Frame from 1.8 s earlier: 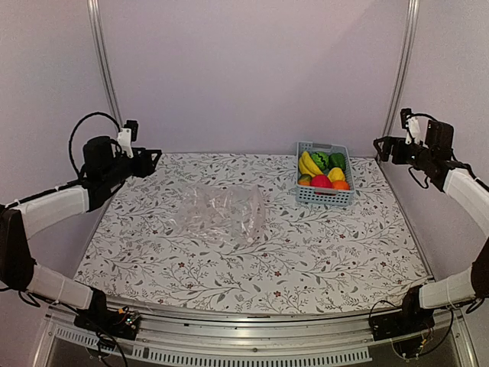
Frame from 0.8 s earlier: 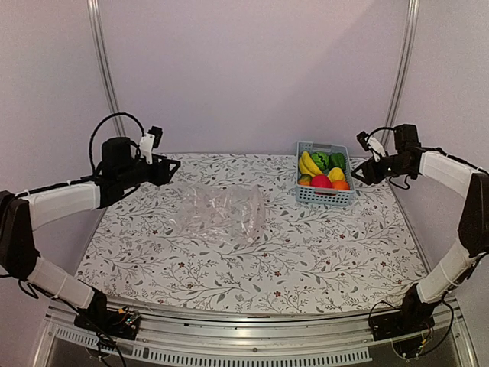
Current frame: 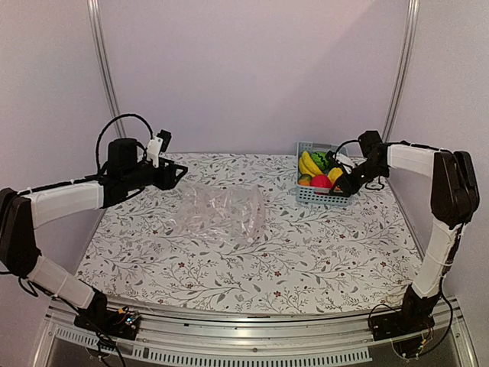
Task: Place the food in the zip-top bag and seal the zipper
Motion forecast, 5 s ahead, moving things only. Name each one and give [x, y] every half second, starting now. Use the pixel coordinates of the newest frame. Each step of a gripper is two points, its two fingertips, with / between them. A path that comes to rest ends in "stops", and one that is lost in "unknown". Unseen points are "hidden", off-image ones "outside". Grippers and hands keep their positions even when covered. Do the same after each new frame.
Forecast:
clear zip-top bag: [220, 213] [220, 213] [220, 213] [220, 213] [220, 213] [220, 213] [219, 213] [217, 213] [221, 208] [238, 202] [252, 200]
light blue plastic basket: [324, 175] [333, 185] [342, 196] [358, 203] [363, 204] stops
red apple: [321, 183] [328, 195] [335, 206] [350, 212] [355, 213] stops
yellow banana bunch: [309, 164] [320, 174] [331, 183] [349, 189] [355, 190] stops
small striped watermelon: [319, 161] [332, 170] [345, 180] [362, 186] [368, 187] stops
orange-green mango: [305, 181] [312, 190] [320, 200] [336, 204] [342, 205] stops
yellow pear: [336, 176] [346, 188] [355, 199] [371, 207] [376, 209] stops
round orange: [340, 187] [347, 200] [355, 212] [370, 220] [375, 222] stops
dark green pepper: [337, 162] [350, 173] [363, 185] [381, 193] [386, 194] stops
robot's left gripper: [175, 165]/[187, 170] [177, 167]/[190, 172] [183, 170]/[195, 176] [197, 178]/[208, 187] [228, 183]/[242, 195] [266, 187]/[281, 196] [256, 202]/[267, 213] [249, 204]/[250, 205] [248, 190]/[248, 190] [263, 173]/[263, 173] [274, 174]/[274, 174]
robot's right gripper: [330, 193]/[337, 186] [334, 202]/[337, 198] [346, 225]/[348, 222] [362, 234]/[363, 231] [359, 222]/[363, 211] [348, 201]/[355, 192] [346, 200]/[354, 191] [346, 201]/[354, 191] [343, 200]/[351, 191] [309, 170]/[314, 165] [288, 181]/[294, 182]

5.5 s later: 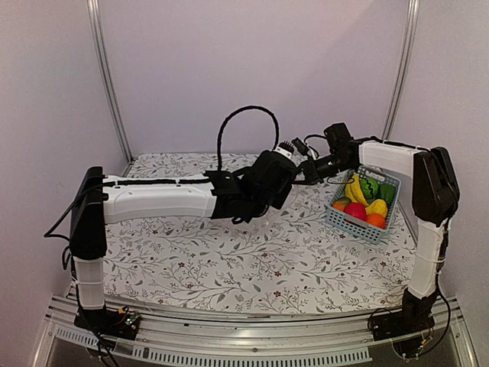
clear zip-top bag: [258, 200] [262, 194] [265, 187] [267, 183] [261, 190] [260, 195] [258, 197] [257, 198] [260, 195] [269, 191] [274, 192]
robot's left gripper: [274, 179]/[275, 179] [272, 182]/[291, 191] [281, 187]/[300, 194] [272, 191]/[272, 191] [246, 174]/[246, 174] [260, 186]/[260, 186] [252, 192]/[252, 192] [253, 191]/[253, 191] [252, 190]/[252, 190] [265, 180]/[265, 180] [270, 188]/[270, 188]
robot's right gripper: [287, 182]/[287, 183] [293, 171]/[293, 171] [297, 170]/[297, 171] [297, 170]/[301, 172] [340, 157]/[350, 156] [345, 194]/[359, 191] [346, 209]/[361, 206] [351, 209]/[361, 208] [356, 200]/[365, 199] [352, 212]/[365, 211] [347, 212]/[359, 212]

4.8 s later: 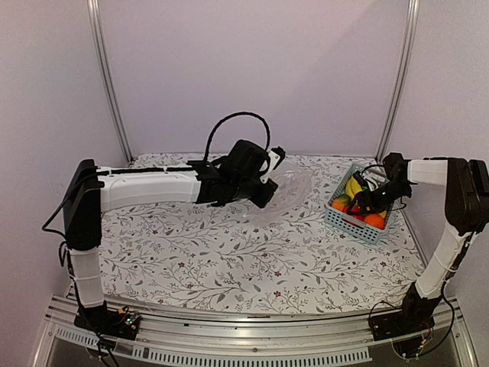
clear zip-top bag: [273, 192] [276, 192] [280, 192] [288, 186] [301, 178] [300, 180] [288, 178] [281, 185] [272, 176] [256, 188] [254, 194]
red apple: [354, 214] [354, 214] [358, 200] [351, 163] [331, 154] [326, 156] [319, 166] [295, 183] [264, 192] [241, 197] [233, 199]
robot's left gripper: [270, 187]/[270, 187] [273, 186]/[273, 186] [276, 186]/[276, 186] [286, 177]/[286, 177] [300, 169]/[300, 169] [302, 170]/[302, 170] [301, 160]/[301, 160] [299, 165]/[299, 165] [270, 168]/[270, 168] [246, 159]/[246, 159] [259, 187]/[259, 187]
robot's right gripper: [348, 212]/[360, 212] [349, 212]/[358, 212] [356, 195]/[365, 193] [351, 160]/[357, 155] [334, 151]/[336, 146] [328, 152]/[332, 148] [322, 161]/[329, 158] [316, 165]/[327, 160] [337, 151]/[350, 142] [367, 177]/[380, 174] [356, 193]/[366, 193]

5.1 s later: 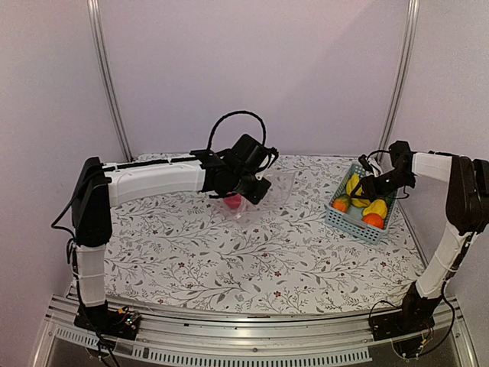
clear zip-top bag: [254, 195] [254, 195] [254, 195] [254, 195] [258, 191] [276, 180] [290, 176] [297, 177] [288, 176] [265, 161] [247, 174]
red apple: [233, 199] [233, 199] [233, 199] [233, 199] [239, 199] [260, 192] [278, 190] [288, 193] [271, 196] [252, 188] [223, 189]
yellow banana bunch: [357, 191] [357, 191] [357, 191] [361, 184] [357, 152] [336, 127] [314, 116] [302, 123] [285, 167] [263, 182] [239, 191]
robot's left gripper: [259, 187]/[259, 187] [260, 186]/[260, 186] [260, 185]/[260, 185] [260, 186]/[260, 186] [264, 180]/[264, 180] [276, 165]/[276, 165] [286, 157]/[286, 157] [291, 157]/[291, 157] [286, 156]/[286, 156] [262, 145]/[262, 145] [244, 144]/[244, 144]
robot's right gripper: [352, 195]/[362, 195] [355, 181]/[365, 180] [352, 192]/[362, 189] [358, 187]/[364, 185] [356, 159]/[361, 157] [339, 139]/[340, 136] [320, 129]/[320, 126] [307, 137]/[306, 134] [308, 141]/[307, 134] [315, 144]/[317, 135] [338, 147]/[345, 143]

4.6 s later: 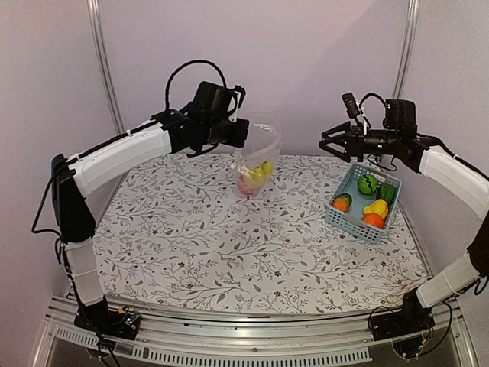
clear zip-top bag: [257, 153] [243, 182] [241, 189] [242, 191] [243, 192] [244, 193] [244, 193] [248, 193] [254, 191] [262, 188] [267, 186]
red apple: [248, 183] [213, 191] [211, 192] [211, 194] [213, 196] [214, 196] [215, 196] [217, 197] [222, 197] [231, 198] [238, 199]
yellow banana bunch: [257, 174] [232, 197] [229, 202] [231, 204] [234, 206] [235, 206] [236, 206] [240, 207] [246, 206] [256, 204] [261, 204]
small striped watermelon: [368, 184] [368, 184] [368, 184] [367, 185] [367, 185] [365, 184] [365, 183] [350, 177] [331, 171] [314, 167] [300, 166]
robot's left gripper: [241, 131]/[241, 131] [244, 165]/[244, 165] [246, 177]/[246, 177] [248, 179]/[248, 179] [249, 177]/[249, 177] [249, 178]/[249, 178] [251, 178]/[251, 178] [256, 178]/[256, 178] [265, 172]/[265, 172] [270, 169]/[270, 169] [275, 168]/[275, 168]
robot's right gripper: [321, 144]/[324, 136] [338, 153]/[345, 149] [347, 163]/[358, 160] [362, 171]/[376, 170] [363, 177]/[379, 176] [362, 182]/[376, 181] [364, 183]/[376, 182] [362, 176]/[374, 173] [332, 176]/[339, 169] [319, 169]/[322, 161] [304, 169]/[310, 160]

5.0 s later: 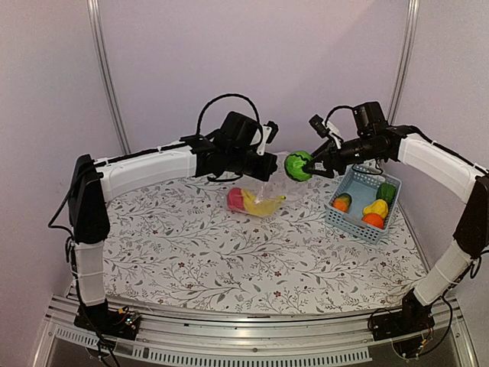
clear zip-top bag: [267, 186] [273, 186] [268, 181] [253, 177] [250, 193] [252, 200] stops
light blue plastic basket: [363, 204] [363, 204] [363, 204] [363, 204] [363, 204] [363, 204] [359, 207] [353, 211] stops
red apple: [238, 199] [243, 206] [242, 208] [230, 204] [225, 203] stops
yellow banana bunch: [261, 204] [269, 207] [266, 203] [251, 198] [249, 212] [251, 217] stops
small striped watermelon: [300, 166] [285, 180] [268, 188] [252, 190] [251, 195] [254, 196] stops
orange-green mango: [342, 203] [342, 203] [342, 203] [342, 203] [342, 203] [342, 203] [337, 210] [333, 217] stops
yellow pear: [376, 209] [376, 209] [376, 209] [376, 209] [376, 209] [376, 209] [371, 210] [364, 212] stops
dark green pepper: [386, 194] [386, 194] [386, 194] [386, 194] [386, 194] [386, 194] [378, 195] [365, 194] [361, 193] stops
robot's left gripper: [275, 168]/[275, 168] [282, 163]/[282, 163] [277, 162]/[277, 162] [240, 146]/[240, 146] [254, 175]/[254, 175] [257, 181]/[257, 181] stops
robot's right gripper: [304, 169]/[310, 160] [301, 164]/[311, 153] [301, 164]/[311, 152] [347, 158]/[360, 149] [362, 186]/[376, 182] [340, 197]/[351, 194] [322, 216]/[328, 211] [335, 244]/[337, 236] [335, 200]/[341, 194] [330, 209]/[339, 206] [328, 219]/[339, 217]

